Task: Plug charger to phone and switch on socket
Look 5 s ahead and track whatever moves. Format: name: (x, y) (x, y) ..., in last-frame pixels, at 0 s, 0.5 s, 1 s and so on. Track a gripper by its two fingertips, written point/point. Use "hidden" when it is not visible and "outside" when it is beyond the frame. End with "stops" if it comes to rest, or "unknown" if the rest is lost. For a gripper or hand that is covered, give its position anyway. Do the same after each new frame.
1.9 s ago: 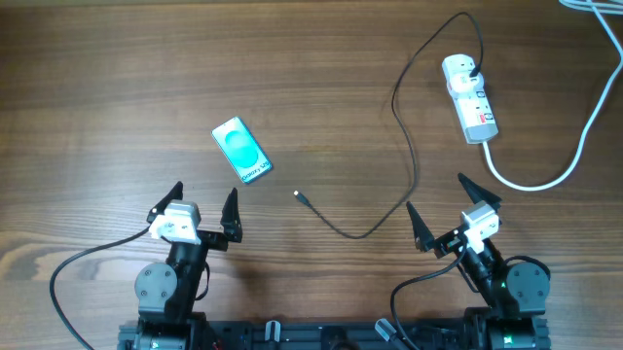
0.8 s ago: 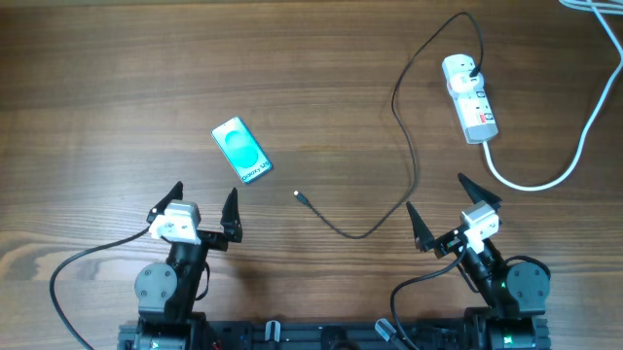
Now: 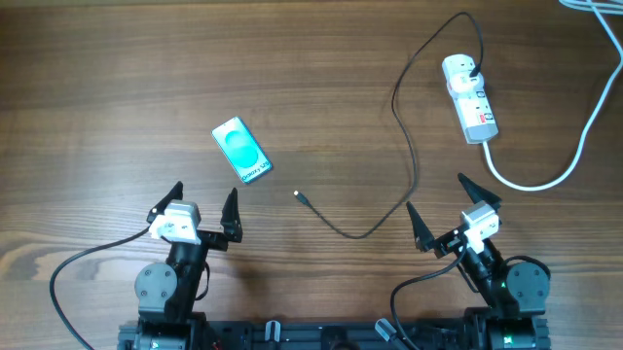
robot's left gripper: (183, 183)/(233, 189) (183, 183)/(233, 189) (180, 179)/(232, 186) (157, 156)/(216, 163) (161, 91)/(220, 78) (187, 110)/(236, 89) (218, 137)/(259, 115) (219, 156)/(258, 135) (224, 164)/(257, 146) (222, 158)/(258, 138) (224, 166)/(255, 152)

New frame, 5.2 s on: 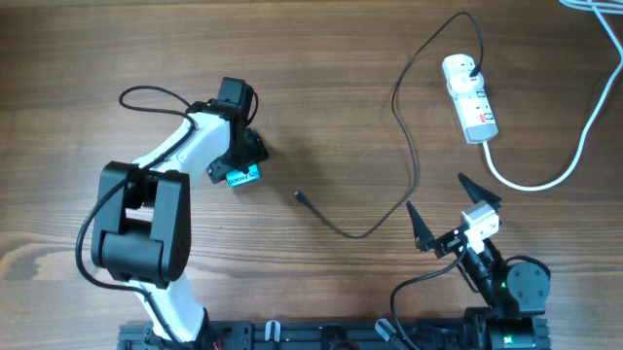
blue-screen smartphone: (237, 153) (237, 153) (248, 168) stops
robot's left gripper: (225, 175)/(258, 160) (224, 162)/(256, 150) (235, 177)/(268, 167) (236, 169)/(270, 156) (232, 175)/(270, 161) (233, 173)/(266, 162) (232, 171)/(268, 156) (230, 166)/(262, 150) (232, 167)/(262, 155) (235, 168)/(269, 157) (237, 169)/(265, 159)
robot's right gripper: (409, 202)/(457, 175) (408, 203)/(457, 174) (406, 207)/(452, 175) (391, 176)/(424, 148) (380, 175)/(398, 179) (349, 210)/(373, 196) (321, 193)/(350, 170) (296, 191)/(326, 166) (280, 208)/(310, 187) (275, 212)/(303, 193) (273, 210)/(302, 192)

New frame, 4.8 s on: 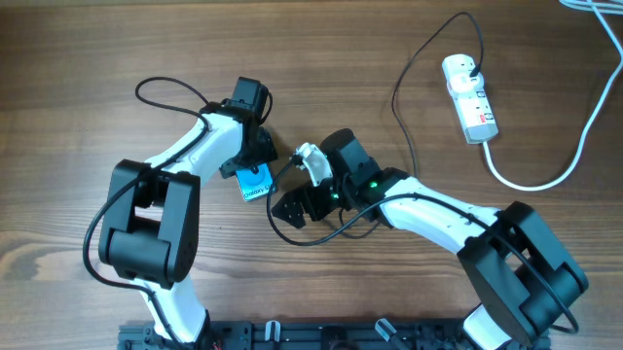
blue-screen smartphone: (250, 166) (254, 172) (257, 177) (261, 183) (261, 183) (261, 182) (265, 169) (267, 157) (267, 154) (268, 155) (262, 153)
robot's left gripper: (236, 169)/(266, 159) (238, 171)/(266, 163) (243, 175)/(271, 167) (250, 182)/(278, 174) (250, 182)/(279, 174) (248, 185)/(286, 170) (255, 180)/(291, 168) (276, 137)/(302, 133) (283, 135)/(300, 132) (284, 136)/(301, 133) (278, 136)/(292, 131)
robot's right gripper: (274, 212)/(302, 193) (270, 210)/(298, 192) (264, 203)/(291, 189) (250, 190)/(272, 183) (255, 193)/(268, 190) (262, 191)/(262, 191) (266, 189)/(266, 189) (263, 168)/(263, 168) (268, 169)/(267, 169) (272, 169)/(271, 169) (273, 164)/(273, 164)

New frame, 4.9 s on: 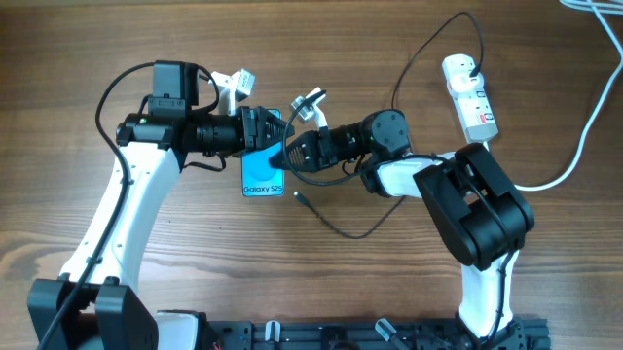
blue-screen smartphone: (263, 153) (258, 153) (237, 148) (231, 144) (231, 144) (231, 144) (258, 163) (319, 189) (351, 185) stops
robot's left gripper: (278, 136)/(292, 131) (276, 136)/(290, 131) (253, 127)/(260, 115) (249, 122)/(251, 108) (245, 122)/(250, 108) (249, 121)/(252, 108) (252, 123)/(252, 106) (245, 125)/(250, 111) (253, 147)/(254, 147) (233, 168)/(273, 155) (232, 168)/(273, 155)
robot's right gripper: (273, 164)/(273, 164) (279, 157)/(278, 159) (293, 144)/(291, 149) (332, 115)/(328, 121) (329, 126)/(338, 145) (338, 134)/(365, 142) (317, 141)/(339, 132) (300, 165)/(331, 160) (350, 176)/(393, 179) (348, 167)/(391, 176) (340, 175)/(381, 186)

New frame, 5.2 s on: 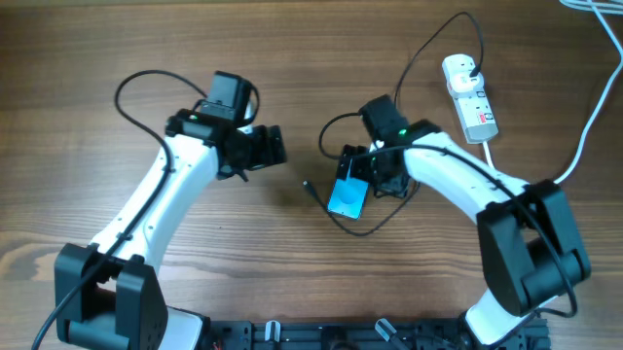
blue-screen smartphone: (351, 185) (351, 185) (351, 185) (351, 185) (351, 185) (344, 181) (330, 173) (330, 173) (330, 173) (330, 171) hidden
black charger cable: (412, 137) (412, 137) (412, 137) (412, 137) (412, 137) (410, 136) (404, 135) (404, 135) (404, 135) (404, 135) (395, 130)
robot's left gripper: (244, 163)/(284, 153) (318, 167)/(362, 170) (332, 171)/(375, 178) (338, 178)/(371, 186) (335, 179)/(375, 195) (336, 176)/(366, 188) (304, 161)/(337, 167) (292, 168)/(294, 168) (337, 189)/(337, 189) (346, 201)/(346, 201) (301, 174)/(301, 174)
robot's right gripper: (341, 173)/(382, 186) (423, 139)/(464, 166) (430, 140)/(472, 167) (430, 140)/(472, 167) (430, 142)/(472, 169) (426, 143)/(469, 169) (416, 143)/(457, 169) (411, 151)/(453, 174) (417, 153)/(461, 175) stops

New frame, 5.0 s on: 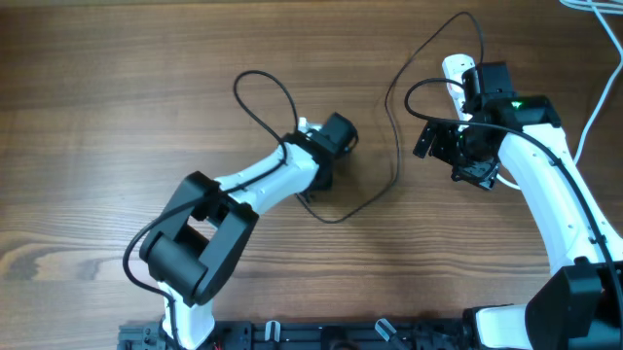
blue-screen smartphone: hidden (319, 136) (319, 136) (319, 136) (313, 137) (302, 138) (301, 136) (300, 135) (300, 134) (300, 136) (308, 137)
robot's left gripper: (301, 174)/(301, 174) (278, 141)/(279, 141) (299, 115)/(299, 115) (350, 114)/(350, 114) (346, 131)/(347, 131) (330, 161)/(330, 161) (323, 168)/(323, 168) (322, 142)/(322, 142) (280, 121)/(316, 109) (282, 135)/(316, 129) (293, 143)/(330, 140)

